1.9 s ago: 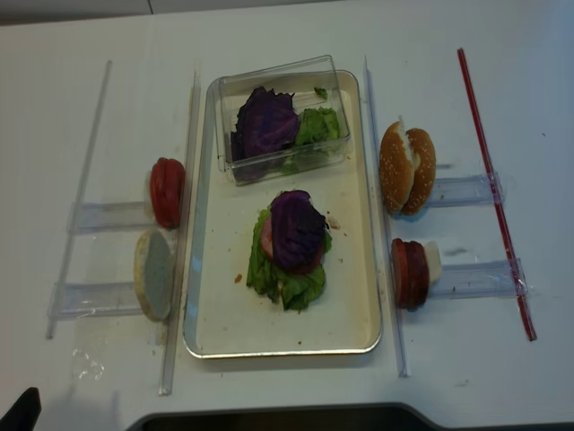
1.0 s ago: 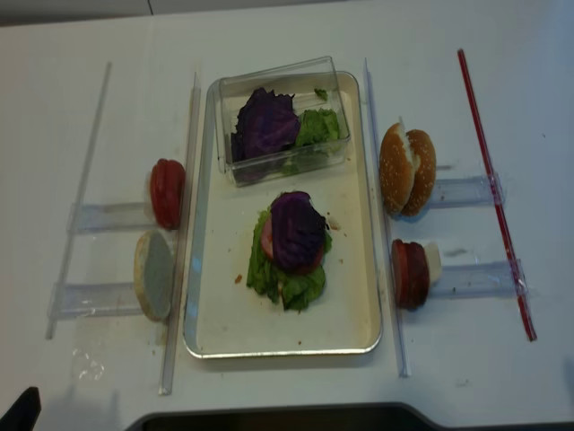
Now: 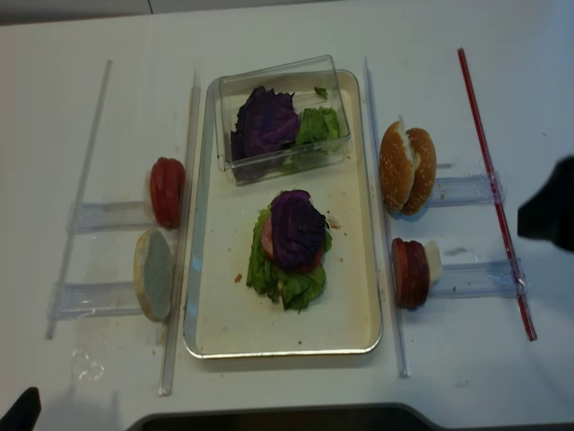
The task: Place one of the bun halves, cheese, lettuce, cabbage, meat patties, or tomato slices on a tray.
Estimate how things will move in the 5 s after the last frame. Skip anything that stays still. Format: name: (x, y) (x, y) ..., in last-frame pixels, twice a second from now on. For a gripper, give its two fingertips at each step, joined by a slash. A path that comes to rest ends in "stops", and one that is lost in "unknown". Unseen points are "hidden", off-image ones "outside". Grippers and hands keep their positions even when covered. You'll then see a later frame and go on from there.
right gripper: (520, 225)/(565, 245) (462, 147)/(537, 171) (396, 151)/(470, 155) (381, 153)/(450, 158) (373, 152)/(437, 157) (365, 151)/(425, 156) (357, 150)/(413, 154) (369, 160)/(408, 159) (381, 169)/(404, 164) (385, 171)/(404, 165) (388, 166)/(406, 160)

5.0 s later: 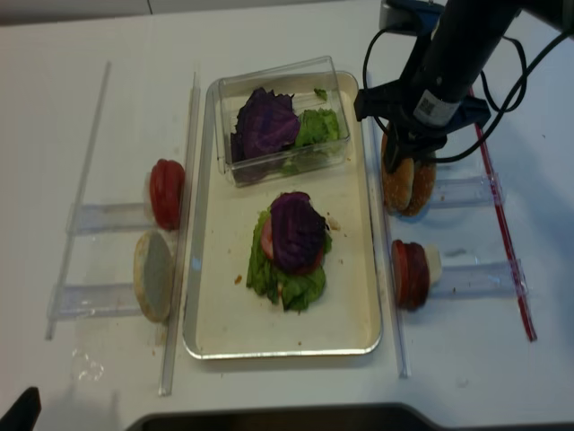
sesame bun half: (397, 165) (395, 133) (391, 119) (348, 138) (300, 165) (287, 173) (281, 182) (281, 196) (282, 212) (287, 214) (292, 216)
right gripper: (388, 169)/(406, 163) (385, 135)/(404, 129) (380, 121)/(401, 116) (338, 144)/(358, 138) (290, 172)/(310, 167) (275, 180)/(296, 180) (271, 184)/(290, 187) (272, 194)/(290, 197) (272, 209)/(292, 212) (273, 206)/(300, 215) (274, 204)/(308, 217)

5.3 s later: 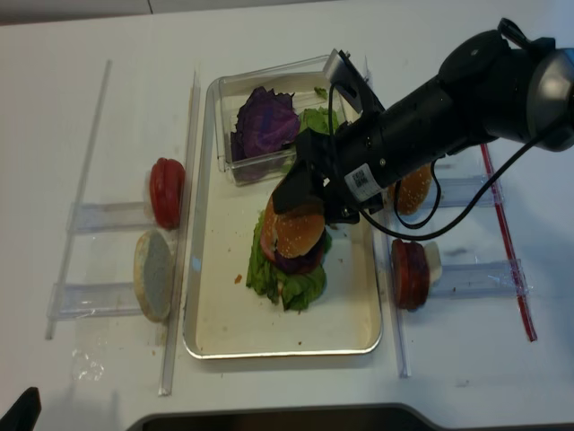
sesame bun half: (295, 217) (295, 217) (290, 224) stops
right gripper: (274, 203)/(312, 219) (284, 207)/(326, 220) (286, 226)/(324, 230) (298, 223)/(336, 222) (321, 184)/(362, 177) (366, 128)/(413, 119) (449, 81)/(500, 74) (528, 74)/(572, 74) (536, 98)/(572, 103) outside outside

